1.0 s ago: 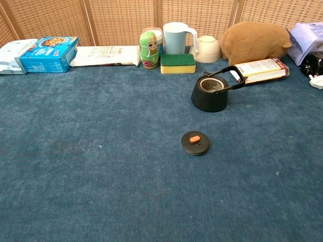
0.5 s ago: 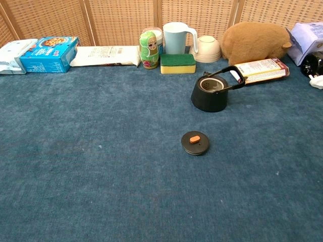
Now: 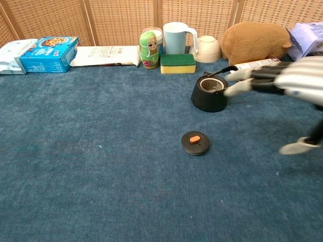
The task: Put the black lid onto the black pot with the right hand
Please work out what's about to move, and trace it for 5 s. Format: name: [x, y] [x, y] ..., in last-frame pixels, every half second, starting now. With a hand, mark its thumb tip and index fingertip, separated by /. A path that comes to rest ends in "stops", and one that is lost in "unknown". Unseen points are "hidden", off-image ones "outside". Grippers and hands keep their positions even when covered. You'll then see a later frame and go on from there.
black lid with orange knob: [195, 143] [195, 143] [195, 143] [195, 143] [195, 143] [195, 143] [196, 143] [195, 144] [190, 115] [198, 76] [213, 61]
silver five-fingered robot hand: [281, 151]/[225, 94] [232, 149]/[191, 109] [218, 142]/[183, 109] [216, 146]/[182, 115] [215, 151]/[182, 124] [210, 155]/[186, 132] [208, 155]/[187, 133] [207, 154]/[185, 133] [202, 127]/[181, 105] [206, 88]/[192, 65] [219, 72]/[210, 52]

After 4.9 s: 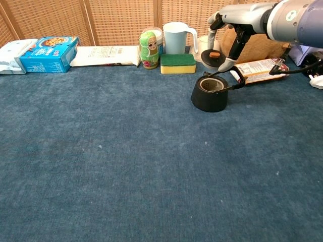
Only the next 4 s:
black lid with orange knob: [213, 59] [209, 70] [210, 74] [211, 77] [211, 80] [212, 82] stops
silver five-fingered robot hand: [220, 70]/[210, 49] [215, 80]/[206, 60] [216, 84]/[207, 64] [217, 87]/[208, 68] [217, 88]/[207, 70] [214, 85]/[203, 68] [210, 77]/[197, 57] [231, 62]/[216, 31] [304, 29]/[303, 0]

